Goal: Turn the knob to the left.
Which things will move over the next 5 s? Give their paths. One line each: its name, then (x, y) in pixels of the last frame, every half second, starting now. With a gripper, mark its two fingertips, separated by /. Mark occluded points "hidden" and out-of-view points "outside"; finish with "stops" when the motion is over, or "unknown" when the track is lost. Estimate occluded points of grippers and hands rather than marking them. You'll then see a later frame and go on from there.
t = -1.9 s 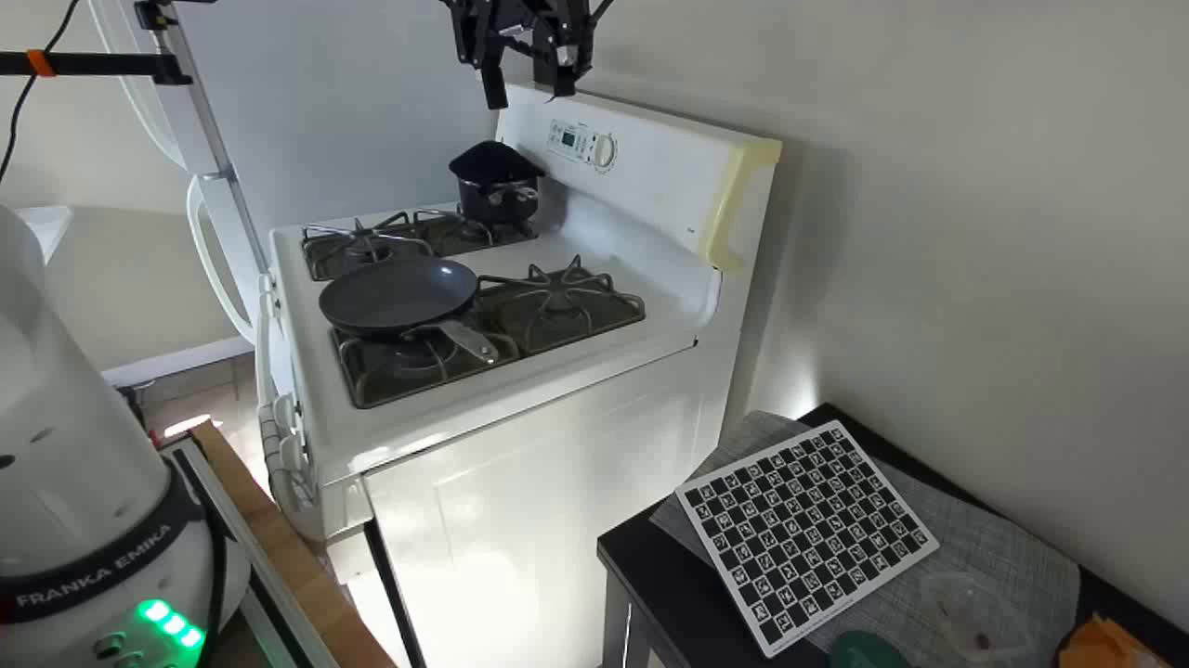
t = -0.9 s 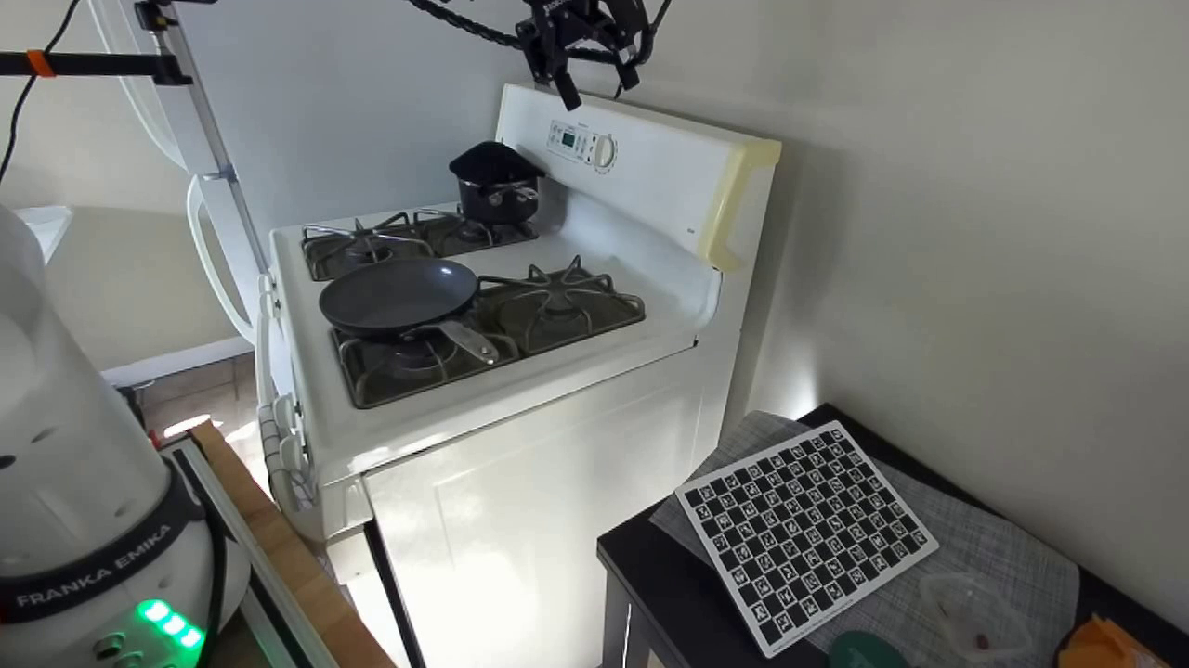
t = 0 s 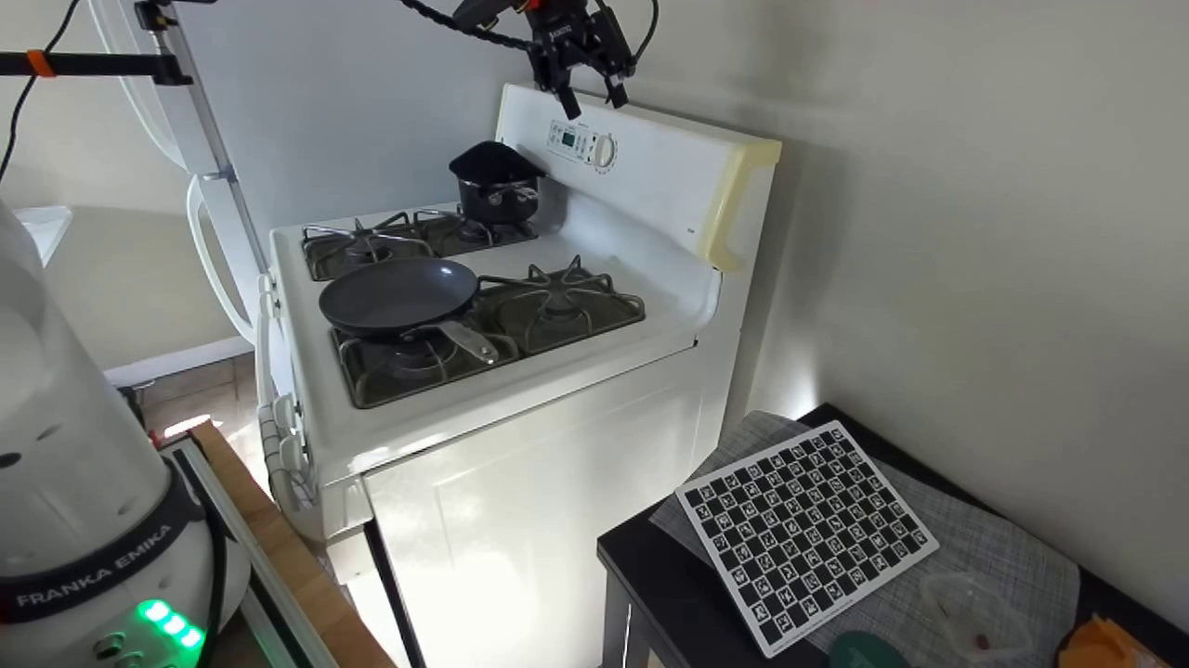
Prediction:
gripper: (621, 106)/(578, 118) (621, 105)/(578, 117) (617, 101)/(574, 112) (614, 116)/(573, 127) (612, 118)/(572, 128) (597, 128)/(559, 134) (603, 141)/(567, 144) (609, 143)/(578, 145) (605, 145)/(581, 147) (600, 149)/(586, 150) (598, 152)/(595, 152)

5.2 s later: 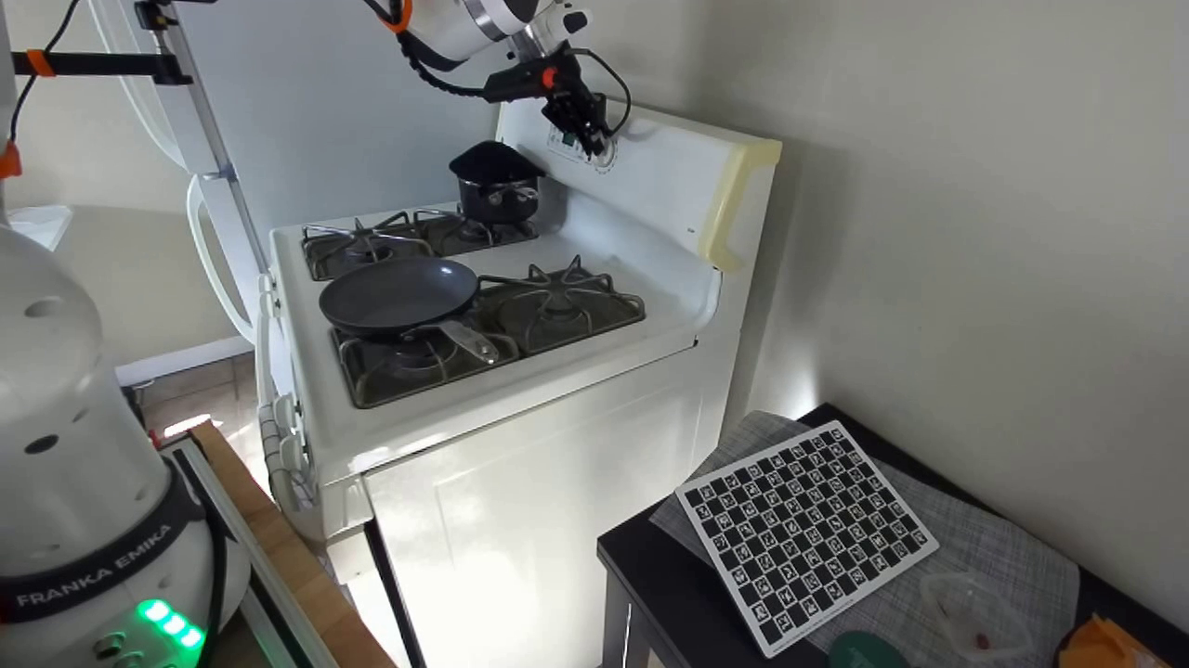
gripper: (598, 152)/(595, 152) (598, 152)/(595, 152) (598, 151)/(595, 152) (598, 151)/(594, 152) (601, 168)/(597, 170) (601, 132)/(573, 147) (608, 126)/(568, 147) (602, 144)/(584, 153) (597, 148)/(595, 149) stops

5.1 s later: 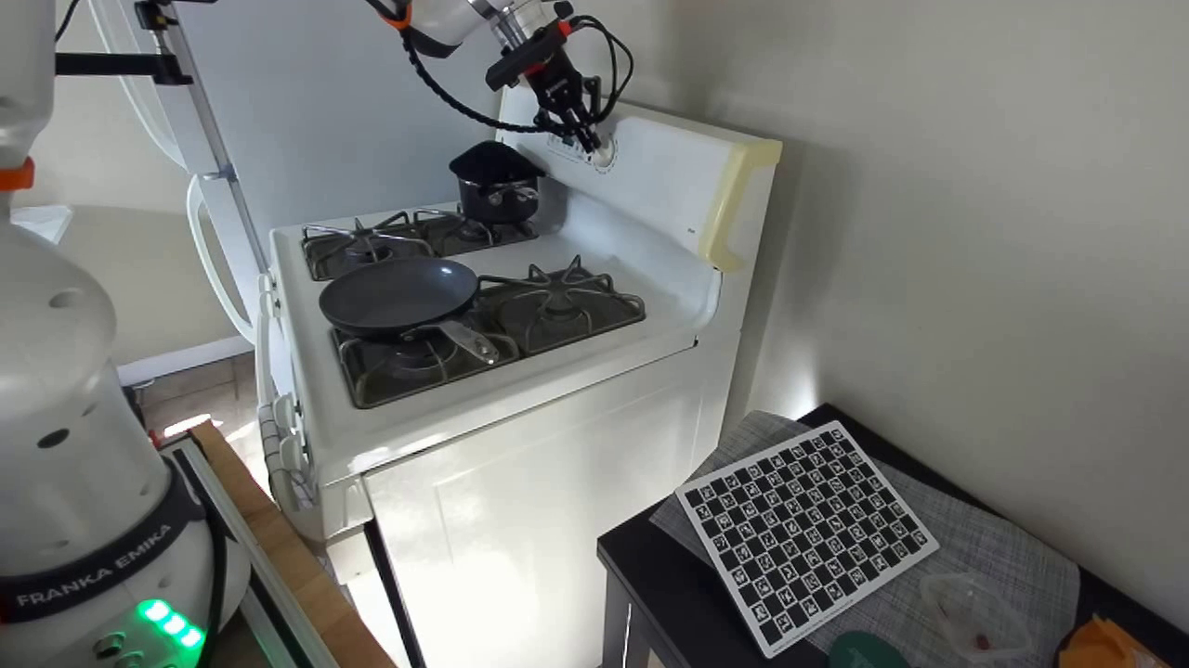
gripper: (597, 147)/(595, 149) (597, 147)/(595, 148) (597, 146)/(595, 148) (597, 146)/(595, 148) (597, 146)/(595, 148) (598, 146)/(595, 149) (603, 140)/(579, 166) (591, 112)/(557, 149) (574, 90)/(537, 127) (566, 77)/(532, 113) (561, 85)/(530, 119)

